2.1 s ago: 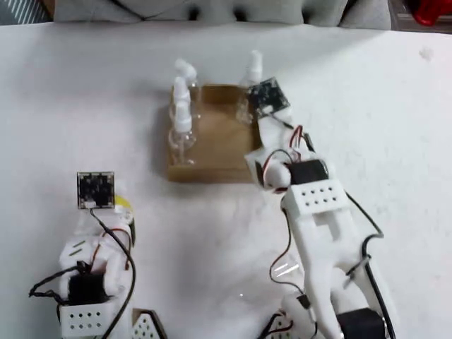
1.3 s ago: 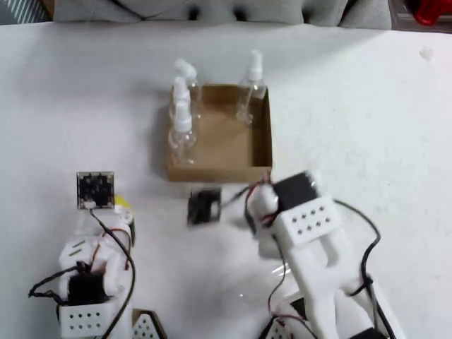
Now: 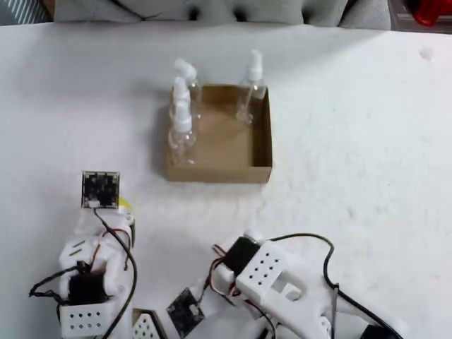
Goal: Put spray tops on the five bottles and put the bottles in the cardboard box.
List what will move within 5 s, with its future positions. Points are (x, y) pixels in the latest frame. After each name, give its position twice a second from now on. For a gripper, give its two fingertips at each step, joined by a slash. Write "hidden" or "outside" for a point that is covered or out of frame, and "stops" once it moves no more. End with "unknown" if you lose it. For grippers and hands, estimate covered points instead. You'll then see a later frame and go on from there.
clear plastic bottle: (272, 280) (274, 282) (281, 268) hidden hidden hidden hidden hidden hidden hidden hidden
right gripper: (268, 297)/(257, 268) (266, 298)/(258, 269) (285, 256)/(295, 231) (338, 210)/(363, 194) (354, 212)/(379, 198) (356, 207)/(381, 193) (359, 211)/(382, 195) (359, 213)/(382, 196) (359, 213)/(381, 196) stops

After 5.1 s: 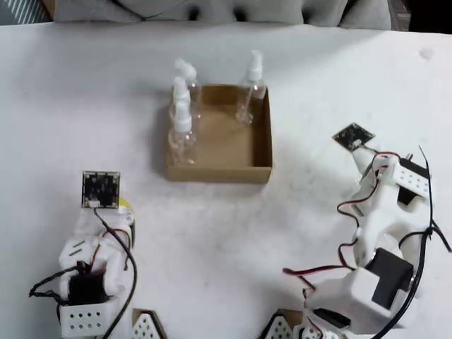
white spray top: (108, 186) (108, 186) (108, 186) (108, 186) (108, 186) (108, 186) (108, 186) hidden hidden hidden (102, 114)
left gripper: (112, 197)/(119, 196) (112, 197)/(119, 196) (104, 196)/(111, 195) (90, 192)/(98, 190) (85, 180)/(96, 178) (91, 180)/(110, 174) (98, 190)/(124, 180) (102, 191)/(119, 181) (103, 175)/(116, 166) (103, 148)/(116, 140) (103, 120)/(116, 114)
right gripper: (359, 209)/(383, 192) (368, 198)/(393, 184) (362, 203)/(389, 189) (358, 210)/(386, 195) (356, 213)/(384, 198) (355, 213)/(383, 198) (354, 213)/(382, 198) (352, 211)/(381, 197) (343, 202)/(373, 189) (328, 189)/(361, 177) (312, 176)/(348, 165)

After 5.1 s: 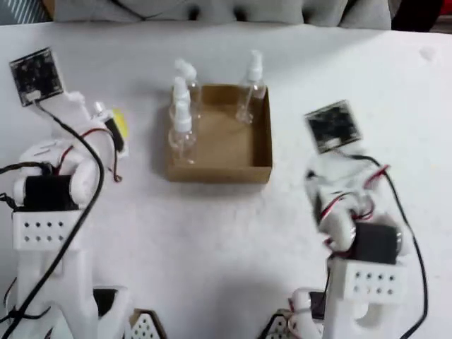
clear plastic bottle: hidden (239, 140) (208, 172) (184, 197) (182, 201) (181, 208) (182, 208) (181, 210) (182, 212) (183, 209) (184, 208)
white spray top: (102, 114) (64, 117) (64, 119) (31, 104) (21, 118) (47, 128) (20, 147) (49, 150) (49, 150) (58, 149) (77, 148)
left gripper: (103, 114)/(116, 109) (62, 113)/(73, 108) (47, 115)/(68, 101) (16, 105)/(27, 83) (1, 121)/(16, 97) (21, 130)/(39, 105) (0, 150)/(11, 124) (25, 150)/(44, 126) (25, 150)/(44, 126) (34, 147)/(53, 125) (54, 144)/(75, 124)
right gripper: (309, 173)/(346, 162) (233, 140)/(273, 129) (184, 169)/(220, 147) (158, 203)/(188, 172) (155, 208)/(184, 177) (153, 216)/(178, 183) (154, 216)/(180, 184) (151, 217)/(176, 185) (153, 216)/(176, 185) (154, 211)/(178, 181) (155, 210)/(179, 180)

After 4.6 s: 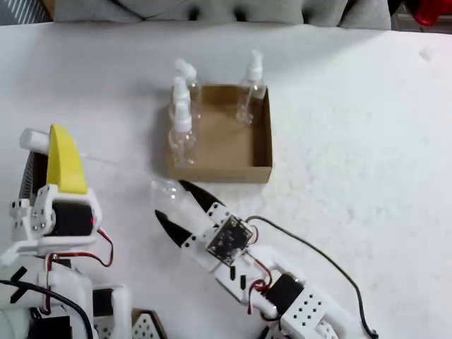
clear plastic bottle: (184, 208) (184, 208) (184, 208) (185, 208) (187, 206) (190, 204) (193, 203) (215, 163) (237, 148) (226, 155) (223, 162)
white spray top: (61, 148) (81, 148) (132, 155) (144, 161) (152, 165) (162, 173) (163, 174) (203, 133) (238, 104) (225, 113) (230, 127)
left gripper: (36, 146)/(56, 125) (58, 143)/(80, 124) (111, 145)/(139, 133) (124, 149)/(152, 140) (133, 152)/(160, 146) (146, 150)/(174, 151) (147, 152)/(187, 156) (141, 160)/(178, 161) (177, 171)/(184, 171) (219, 186)/(226, 190) (231, 186)/(240, 189)
right gripper: (155, 210)/(179, 180) (155, 210)/(179, 180) (155, 210)/(179, 180) (156, 209)/(179, 180) (158, 208)/(181, 178) (162, 208)/(184, 177) (165, 208)/(186, 175) (191, 159)/(222, 136) (218, 136)/(256, 126) (207, 147)/(244, 134) (207, 158)/(244, 144)

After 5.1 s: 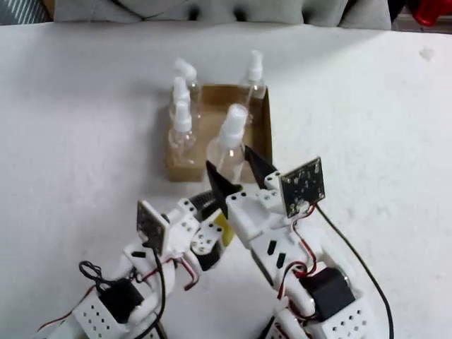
clear plastic bottle: (223, 164) (220, 157) (241, 126) (247, 130) (250, 131) (252, 132) stops
white spray top: (232, 131) (247, 151) (262, 119) (262, 115) (260, 112) (259, 109) stops
left gripper: (232, 185)/(241, 188) (222, 181)/(229, 185) (201, 180)/(206, 182) (148, 184)/(155, 184) (127, 185)/(134, 185) stops
right gripper: (207, 160)/(245, 145) (211, 162)/(252, 150) (230, 126)/(269, 121) (235, 126)/(271, 121) stops

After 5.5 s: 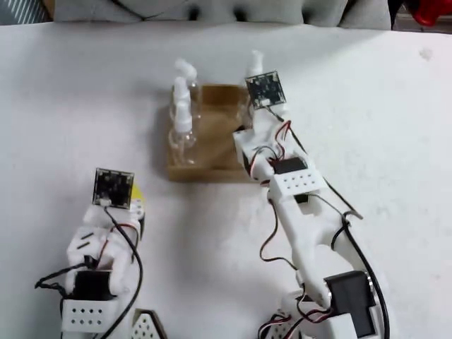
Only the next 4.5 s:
left gripper: (127, 184)/(134, 184) (127, 184)/(134, 184) (127, 184)/(134, 184) (127, 184)/(134, 184) (124, 184)/(131, 184) (123, 184)/(130, 184) (125, 194)/(132, 194) (126, 208)/(133, 209) (127, 213)/(134, 214) (128, 223)/(135, 224)
right gripper: (238, 128)/(273, 121) (236, 133)/(273, 126) (238, 155)/(275, 144) (263, 175)/(300, 165) (271, 200)/(300, 192) (273, 210)/(288, 205) (277, 215)/(285, 213) (281, 222)/(288, 220) (281, 223)/(288, 222) (281, 232)/(288, 231)

